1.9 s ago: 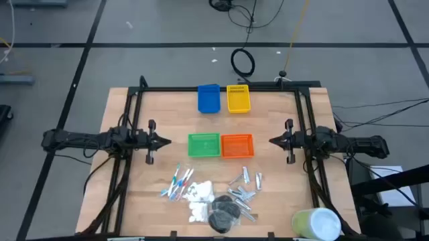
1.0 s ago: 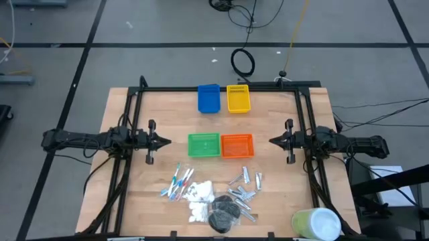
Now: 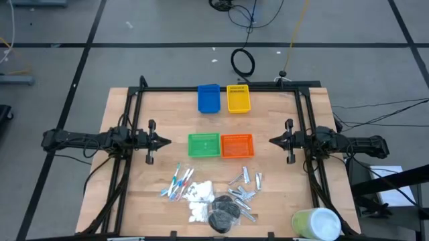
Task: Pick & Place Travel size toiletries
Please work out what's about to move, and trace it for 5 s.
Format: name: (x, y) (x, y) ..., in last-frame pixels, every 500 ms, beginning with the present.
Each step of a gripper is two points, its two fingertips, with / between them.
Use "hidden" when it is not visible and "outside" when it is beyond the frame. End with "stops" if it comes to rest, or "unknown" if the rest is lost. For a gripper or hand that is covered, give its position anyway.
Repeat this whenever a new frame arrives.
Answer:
small silver toiletry tube: (258, 181) (258, 181) (258, 181) (258, 181) (258, 181) hidden hidden hidden hidden (241, 113) (239, 94)
robot's right gripper: (270, 141)/(270, 141) (270, 141)/(270, 141) (271, 139)/(271, 139) (285, 147)/(282, 142) (261, 173)/(260, 163) (252, 184)/(256, 177) (257, 183)/(262, 177) (263, 180)/(263, 178) (253, 175)/(253, 173) (246, 102)/(247, 100) (237, 97)/(238, 96)

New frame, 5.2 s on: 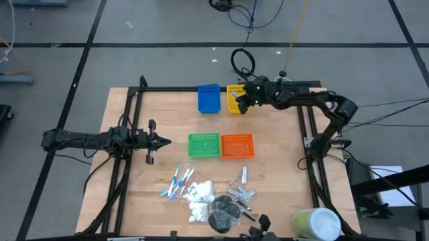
robot's right gripper: (236, 97)/(237, 96) (237, 96)/(239, 95) (237, 97)/(239, 94) (233, 101)/(236, 94) (245, 152)/(245, 143) (258, 184)/(256, 175) (255, 200)/(251, 188) (254, 198)/(251, 189) (251, 196)/(249, 189) stops

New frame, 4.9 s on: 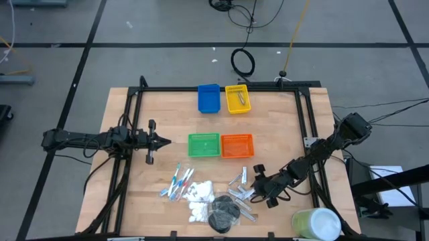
small silver toiletry tube: (248, 194) (246, 193) (243, 189) (234, 157) (235, 100) (236, 99) (237, 99) (236, 104) stops
robot's right gripper: (252, 194)/(250, 189) (251, 192)/(250, 190) (250, 194)/(249, 191) (241, 158)/(241, 155) (238, 102)/(239, 101) (238, 102)/(239, 100) (238, 99)/(242, 96) (233, 121)/(236, 113) (246, 175)/(243, 166) (248, 180)/(245, 172) (245, 177)/(241, 169)

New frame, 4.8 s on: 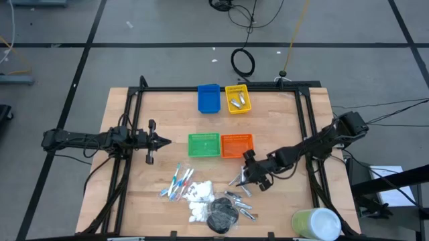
small silver toiletry tube: (243, 175) hidden hidden hidden (248, 181) (244, 181) (233, 153) (237, 110) (241, 94) (238, 94) (240, 98)
robot's right gripper: (246, 177)/(242, 169) (246, 178)/(242, 170) (257, 186)/(253, 178) (257, 184)/(255, 177) (256, 182)/(256, 180) (253, 181)/(252, 179) (232, 160)/(232, 158) (238, 101)/(239, 99) (239, 94)/(240, 93) (239, 97)/(241, 95) (238, 100)/(242, 95)

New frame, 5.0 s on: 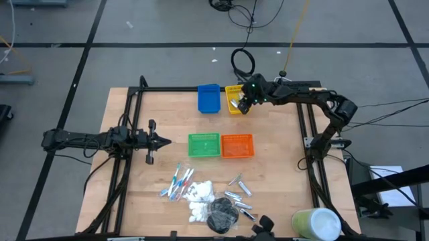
small silver toiletry tube: (245, 189) hidden hidden hidden hidden hidden hidden hidden hidden (240, 95) (239, 96)
robot's right gripper: (238, 100)/(242, 95) (232, 124)/(234, 116) (238, 177)/(237, 168) (242, 190)/(243, 181) (245, 191)/(247, 184) (248, 189)/(249, 188) (247, 184)/(247, 182) (229, 163)/(229, 162) (225, 123)/(225, 122) (240, 92)/(241, 92) (237, 95)/(239, 94)

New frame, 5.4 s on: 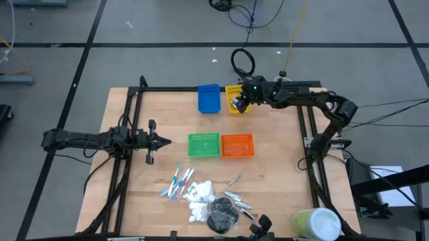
small silver toiletry tube: (235, 179) (235, 179) (235, 179) (235, 179) (235, 180) (234, 181) (234, 181) (235, 174) (231, 153) (244, 110) (240, 93)
robot's right gripper: (236, 96)/(239, 93) (227, 112)/(228, 107) (235, 170)/(233, 163) (237, 180)/(235, 171) (237, 183)/(234, 174) (240, 182)/(237, 174) (239, 179)/(239, 177) (238, 177)/(237, 175) (233, 153)/(233, 151) (246, 112)/(247, 110) (243, 95)/(244, 94)

